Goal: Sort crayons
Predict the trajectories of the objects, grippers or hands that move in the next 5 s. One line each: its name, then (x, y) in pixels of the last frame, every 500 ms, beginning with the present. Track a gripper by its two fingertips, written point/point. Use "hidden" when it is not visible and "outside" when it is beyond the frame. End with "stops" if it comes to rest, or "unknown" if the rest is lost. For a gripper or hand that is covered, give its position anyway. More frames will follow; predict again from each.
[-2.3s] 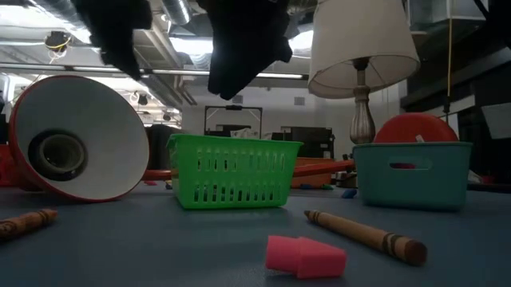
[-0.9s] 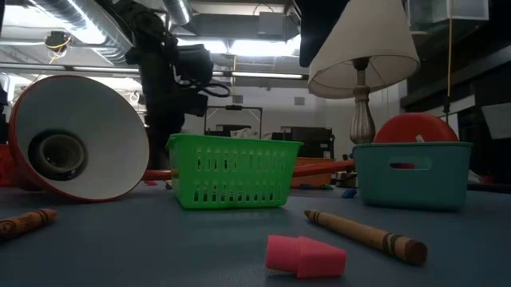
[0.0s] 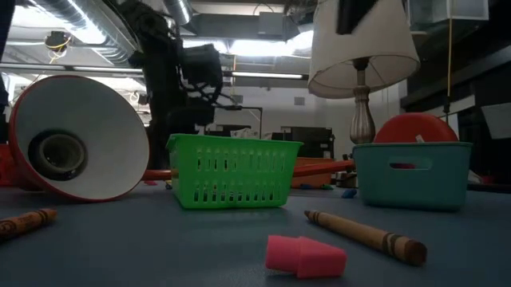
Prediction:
robot's left gripper: (178, 174)/(185, 173) (173, 189)/(179, 189) (173, 190)/(174, 190) (183, 166)/(183, 166) (232, 130)/(232, 130) (244, 127)/(247, 126) (213, 142)/(217, 142) (175, 154)/(174, 154) (175, 172)/(170, 173) (179, 172)/(174, 173) (175, 181)/(171, 182)
robot's right gripper: (345, 22)/(339, 23) (405, 64)/(399, 65) (388, 58)/(383, 68) (382, 77)/(377, 87) (375, 73)/(372, 82) stops

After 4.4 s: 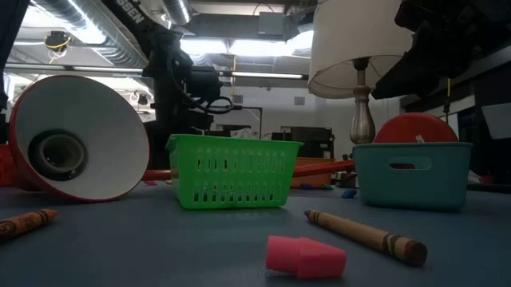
robot's left gripper: (179, 172)/(174, 173) (175, 180)/(171, 181) (166, 183)/(161, 183) (165, 183)/(161, 183) (162, 182)/(162, 182) (175, 159)/(175, 159) (283, 116)/(283, 116) (296, 129)/(298, 128) (266, 109)/(269, 108) (208, 133)/(208, 133) (203, 164)/(200, 165)

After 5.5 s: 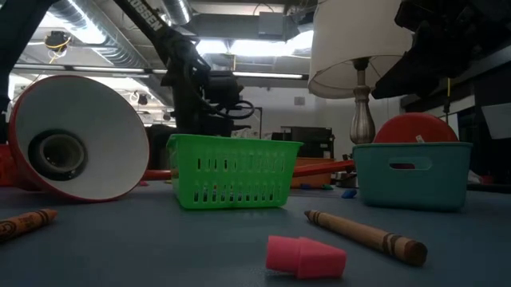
robot's left gripper: (201, 180)/(197, 181) (201, 180)/(197, 181) (209, 176)/(204, 177) (204, 177)/(199, 178) (198, 189)/(192, 190) (191, 189)/(190, 190) (183, 166)/(183, 166) (234, 145)/(234, 145) (237, 140)/(237, 141) (215, 127)/(216, 128) (162, 122)/(163, 121)

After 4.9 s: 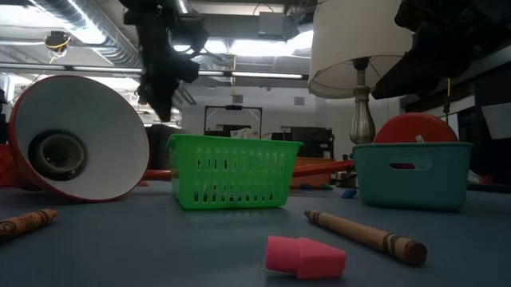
tan crayon: hidden hidden hidden hidden hidden hidden hidden hidden hidden (194, 144) (256, 127)
robot's left gripper: (166, 121)/(168, 120) (145, 137)/(141, 136) (112, 167)/(105, 167) (117, 172)/(110, 172) (122, 172)/(114, 172) (121, 172)/(114, 173) (116, 182)/(108, 183) (118, 183)/(114, 183) (140, 176)/(140, 176) (233, 105)/(233, 105) (286, 69)/(286, 69)
robot's right gripper: (375, 75)/(372, 84) (375, 75)/(372, 84) (375, 74)/(372, 83) (375, 74)/(372, 83) (375, 74)/(372, 83) (375, 74)/(372, 83) (375, 74)/(372, 84) (375, 74)/(372, 83) (375, 74)/(372, 83) (374, 73)/(371, 82) (371, 63)/(368, 74)

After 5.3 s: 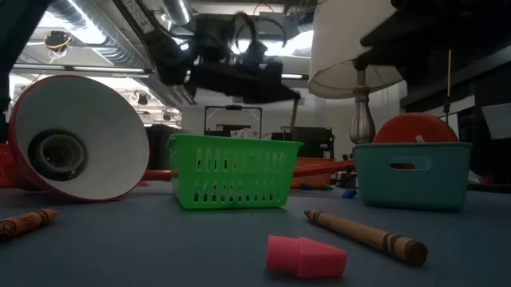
brown crayon: (367, 237) (367, 237) (367, 237) (367, 237) (367, 237) (367, 237) (367, 237) (366, 236) (371, 231) (377, 219) (365, 147)
robot's left gripper: (297, 94)/(297, 94) (295, 117)/(297, 117) (293, 111)/(296, 110) (250, 81)/(251, 79) (192, 63)/(187, 55) (160, 36)/(149, 23) (147, 28)/(133, 13) stops
robot's right gripper: (361, 29)/(358, 46) outside outside (353, 8)/(362, 43) (338, 103)/(350, 126) (306, 136)/(323, 154) (306, 181)/(322, 191) (312, 201)/(328, 208) (321, 208)/(328, 211) (319, 205)/(324, 207) (306, 139)/(308, 141)

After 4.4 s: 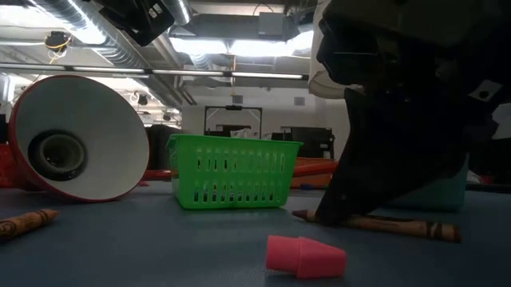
brown crayon: (378, 225) (369, 173) (351, 67) hidden hidden hidden hidden hidden hidden hidden hidden
robot's left gripper: (147, 28)/(133, 14) (147, 28)/(133, 14) (150, 28)/(137, 14) outside outside outside outside outside outside outside (106, 57)/(106, 56)
robot's right gripper: (320, 208)/(324, 209) (307, 151)/(309, 153) (287, 8)/(289, 12) outside outside outside outside outside outside outside outside

